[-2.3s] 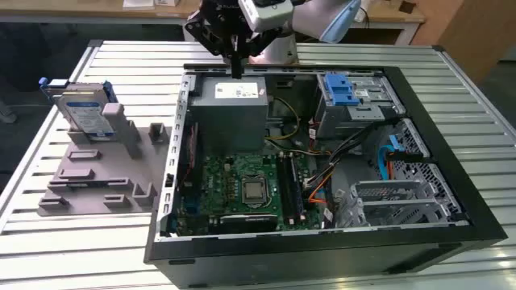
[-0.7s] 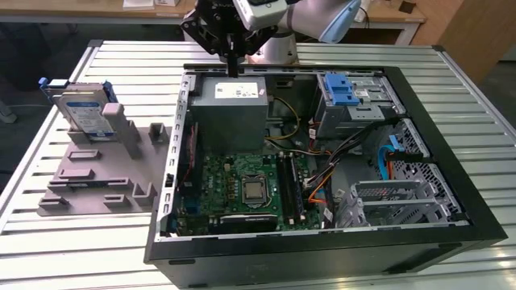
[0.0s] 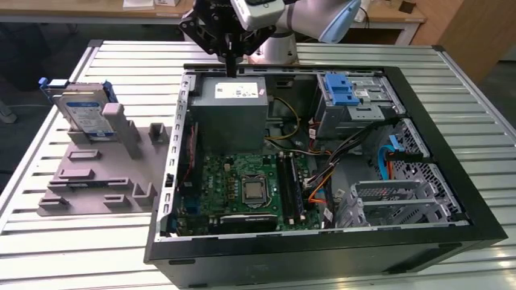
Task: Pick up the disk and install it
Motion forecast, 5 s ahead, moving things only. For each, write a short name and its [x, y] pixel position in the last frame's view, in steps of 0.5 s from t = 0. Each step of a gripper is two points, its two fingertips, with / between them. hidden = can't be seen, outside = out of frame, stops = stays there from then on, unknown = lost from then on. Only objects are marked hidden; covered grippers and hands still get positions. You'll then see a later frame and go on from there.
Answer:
gripper: [234, 75]/[233, 75] [233, 75]/[233, 75] [232, 75]/[231, 75] [230, 75]/[230, 75] [229, 75]/[228, 75] [228, 75]/[228, 75] [226, 75]/[226, 75] [224, 74]/[223, 74] [220, 73]/[220, 73] [217, 72]/[216, 72] [213, 71]/[213, 71]

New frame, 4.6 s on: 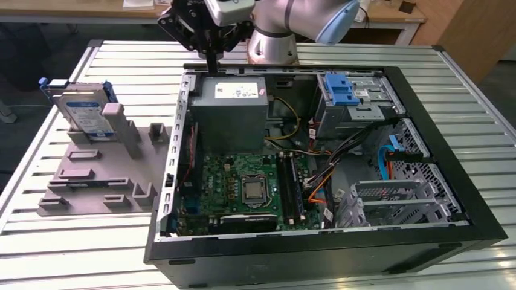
gripper: [216, 72]/[216, 72] [213, 71]/[212, 71] [210, 70]/[209, 70] [206, 69]/[206, 69] [202, 68]/[202, 68] [199, 67]/[198, 67] [195, 67]/[195, 67] [191, 66]/[190, 66] [185, 65]/[185, 65] [178, 64]/[177, 63] [173, 64]/[172, 64]

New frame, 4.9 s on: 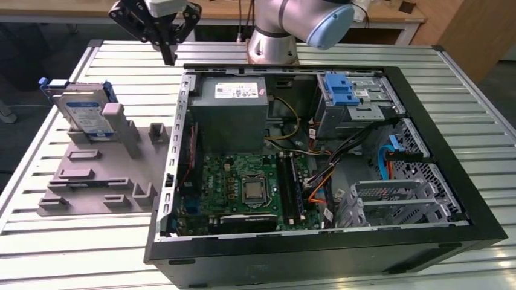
gripper: [173, 64]/[173, 64] [172, 64]/[171, 64] [167, 63]/[167, 63] [161, 63]/[161, 63] [155, 63]/[155, 63] [149, 63]/[149, 63] [145, 62]/[145, 62] [145, 62]/[144, 62] [144, 62]/[144, 62] [141, 62]/[141, 62] [138, 62]/[137, 62]

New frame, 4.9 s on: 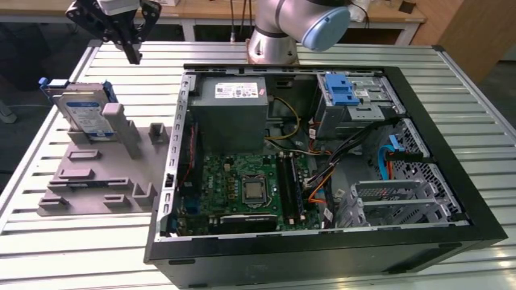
gripper: [138, 62]/[138, 62] [135, 62]/[134, 62] [132, 62]/[131, 62] [129, 62]/[129, 62] [129, 62]/[128, 62] [126, 63]/[126, 63] [124, 63]/[124, 63] [121, 63]/[121, 63] [114, 63]/[114, 63] [104, 64]/[104, 64] [98, 65]/[97, 65]

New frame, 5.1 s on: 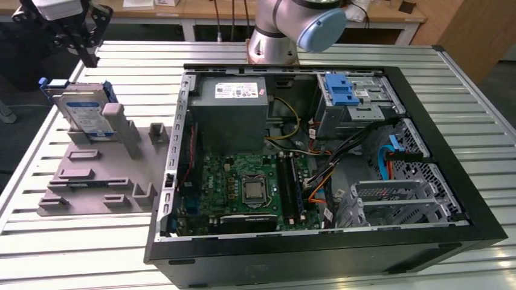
gripper: [96, 66]/[96, 66] [89, 67]/[89, 67] [83, 68]/[82, 68] [77, 69]/[76, 69] [70, 70]/[70, 70] [65, 71]/[65, 71] [61, 71]/[60, 71] [57, 71]/[56, 71] stops

